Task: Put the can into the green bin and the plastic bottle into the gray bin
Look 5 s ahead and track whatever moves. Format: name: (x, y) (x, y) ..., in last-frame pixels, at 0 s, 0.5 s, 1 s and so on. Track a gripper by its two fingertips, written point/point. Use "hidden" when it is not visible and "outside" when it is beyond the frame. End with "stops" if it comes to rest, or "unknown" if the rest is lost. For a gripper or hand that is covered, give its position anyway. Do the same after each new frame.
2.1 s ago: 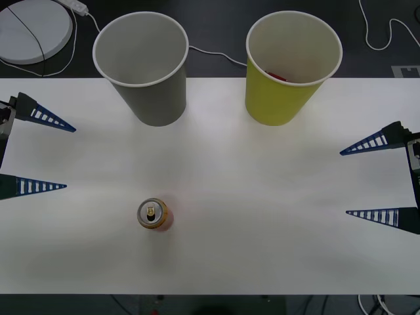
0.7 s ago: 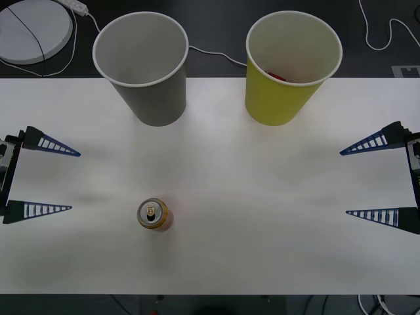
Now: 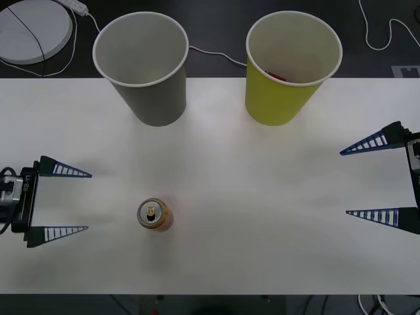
red and gold soda can: (156, 215) (156, 215) (156, 215) (156, 215) (156, 215) (156, 215) (157, 213) (162, 208) (151, 204) (117, 195) (96, 179)
robot's left gripper: (87, 227)/(92, 180) (101, 235)/(104, 189) (117, 240)/(119, 194) (136, 238)/(135, 194) (155, 236)/(152, 193) (170, 233)/(166, 190) (179, 232)/(174, 189) (177, 218)/(175, 203) (163, 212)/(162, 202) (129, 205)/(129, 195) (105, 189)/(106, 179)

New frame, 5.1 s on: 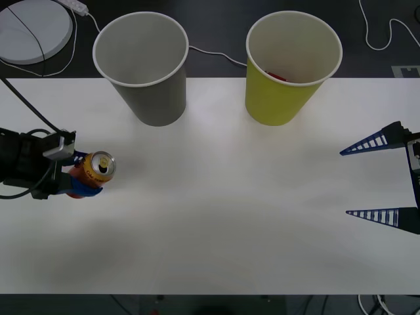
red and gold soda can: (91, 175) (110, 154) (129, 134) (170, 89) (214, 48) (260, 17) (288, 7) (298, 18) (307, 30) hidden hidden
robot's left gripper: (104, 184)/(104, 173) (113, 169)/(113, 157) (144, 144)/(143, 133) (180, 101)/(177, 90) (226, 62)/(221, 53) (275, 23)/(267, 16) (313, 12)/(304, 4) (326, 16)/(316, 9) (334, 17)/(313, 1) (331, 25)/outside (268, 7)/outside

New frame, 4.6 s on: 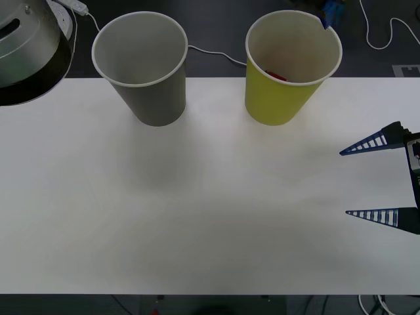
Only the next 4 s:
robot's left gripper: (325, 22)/outside (248, 8)/outside (150, 29)/outside (96, 71)/(86, 29) (70, 115)/(68, 64) (52, 162)/(59, 108) (44, 193)/(57, 139) (53, 208)/(67, 154) (58, 208)/(71, 155)

